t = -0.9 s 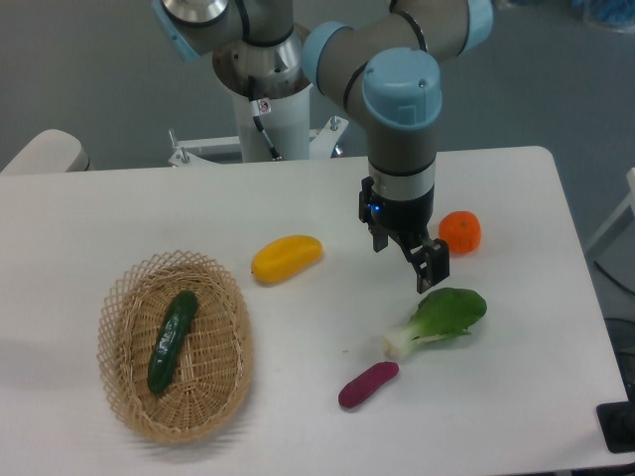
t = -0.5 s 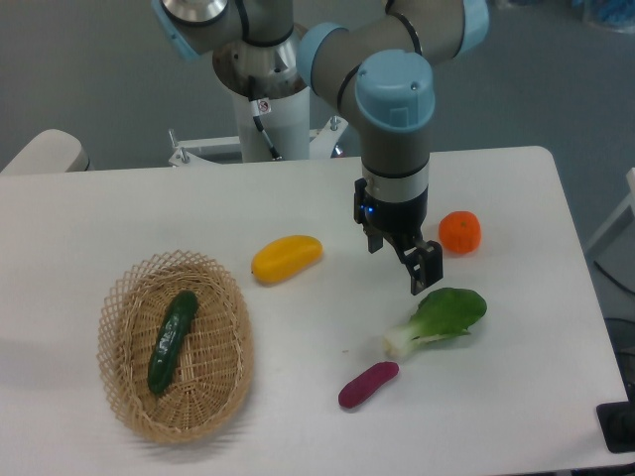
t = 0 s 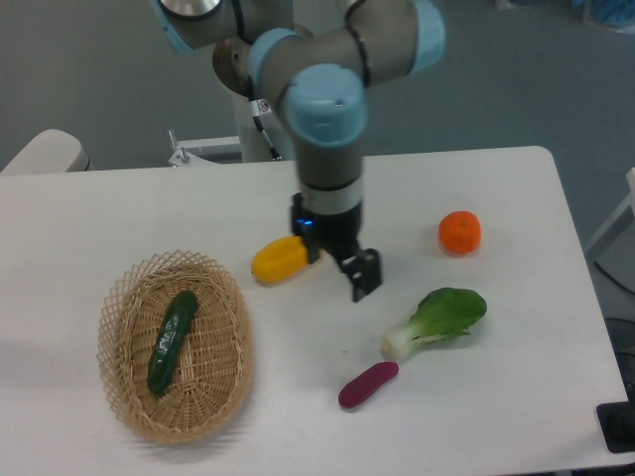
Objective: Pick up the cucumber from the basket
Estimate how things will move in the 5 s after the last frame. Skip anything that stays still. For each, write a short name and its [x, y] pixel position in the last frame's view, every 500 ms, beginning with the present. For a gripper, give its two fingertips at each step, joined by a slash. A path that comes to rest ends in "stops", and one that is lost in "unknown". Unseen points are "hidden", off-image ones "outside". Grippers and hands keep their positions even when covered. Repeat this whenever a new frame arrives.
dark green cucumber: [172, 342] [172, 342] [172, 342] [172, 342] [172, 342] [172, 342] [186, 353] [237, 354] [342, 323] [398, 292] [403, 289]
gripper: [366, 296]/[325, 260] [259, 297]/[208, 275] [219, 313]/[165, 300] [204, 336]/[153, 321] [198, 336]/[149, 321] [186, 336]/[162, 328] [178, 336]/[169, 334] [238, 343]/[228, 340] [368, 307]/[359, 302] [422, 276]/[413, 269] [421, 279]/[412, 273]

